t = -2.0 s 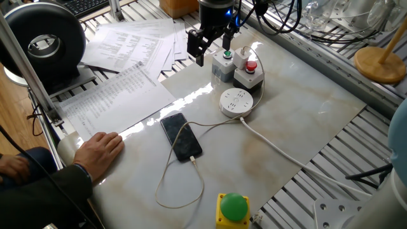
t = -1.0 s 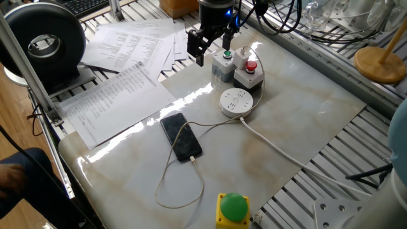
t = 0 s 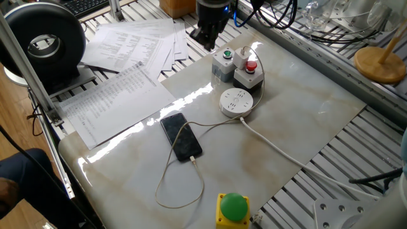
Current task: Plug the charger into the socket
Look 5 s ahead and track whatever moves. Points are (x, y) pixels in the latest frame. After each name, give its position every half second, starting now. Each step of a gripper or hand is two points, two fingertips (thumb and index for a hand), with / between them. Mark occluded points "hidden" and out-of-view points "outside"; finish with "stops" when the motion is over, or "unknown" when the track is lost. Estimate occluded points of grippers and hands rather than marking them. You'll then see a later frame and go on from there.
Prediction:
human hand on the left: (14, 184)/(14, 200) (8, 183)/(6, 200) (10, 196)/(13, 213) (12, 197)/(16, 213) stops
gripper: (210, 48)/(210, 48) (220, 41)/(220, 41) (223, 40)/(223, 40) (221, 43)/(221, 43) (219, 43)/(220, 43) (222, 38)/(235, 28) (233, 46)/(247, 33) (234, 53)/(248, 40) (233, 56)/(247, 44) (233, 57)/(246, 46) (232, 57)/(245, 49)

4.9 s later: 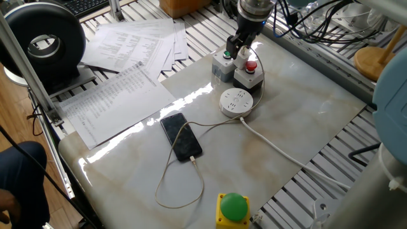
white charger plug: (241, 58) (241, 58) (241, 59) (241, 59) (243, 56) (240, 46) (236, 49) (232, 67) (231, 81) (231, 85) (224, 80)
round white power socket: (236, 103) (236, 103) (236, 103) (236, 103) (236, 103) (236, 103) (236, 103) (236, 103) (231, 103) (218, 100) (212, 96)
human hand on the left: (13, 197)/(17, 213) (13, 197)/(17, 213) (13, 197)/(17, 213) (13, 197)/(17, 213) (13, 197)/(17, 213) (13, 196)/(16, 213) (23, 189)/(31, 183) (109, 170)/(120, 164) (153, 165)/(163, 160) (152, 167)/(163, 160) (148, 165)/(161, 158)
human hand on the right: outside outside outside outside outside outside (35, 212)/(46, 205) (162, 151)/(175, 148) (232, 119)/(242, 118) (225, 115)/(233, 114) (218, 110)/(226, 108)
gripper: (232, 57)/(245, 48) (233, 58)/(245, 50) (233, 58)/(244, 52) (234, 59)/(243, 52) (240, 55)/(241, 55) (240, 42)/(240, 42) (233, 43)/(233, 43) (228, 61)/(228, 61) (229, 75)/(229, 75) (230, 81)/(230, 81) (222, 76)/(222, 76)

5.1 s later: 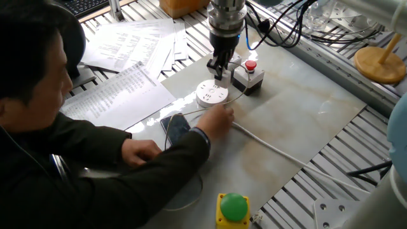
white charger plug: (223, 79) (219, 79) (220, 84) (223, 87) (225, 89) (225, 89) (225, 90) stops
human hand on the left: (148, 164)/(161, 157) (146, 162)/(160, 156) (152, 175)/(161, 173) (112, 153)/(115, 146) (100, 146)/(101, 137) stops
human hand on the right: (218, 109)/(225, 107) (174, 126)/(184, 120) (142, 174)/(154, 171) (134, 183)/(148, 181) stops
gripper: (221, 75)/(221, 75) (217, 76)/(217, 75) (218, 80)/(218, 80) (221, 83)/(222, 82) (223, 84)/(223, 84) (223, 85)/(223, 85) (222, 85)/(222, 85) stops

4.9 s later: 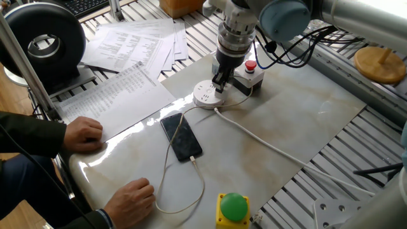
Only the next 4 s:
white charger plug: (223, 92) (223, 91) (227, 85) (225, 83) (224, 85) (225, 87) stops
gripper: (220, 88)/(221, 87) (224, 88)/(224, 88) (223, 85)/(227, 77) (220, 85)/(226, 71) (219, 87)/(226, 70) (221, 88)/(227, 69) (224, 87)/(230, 67) (243, 74)/(247, 55) (259, 58)/(261, 52)

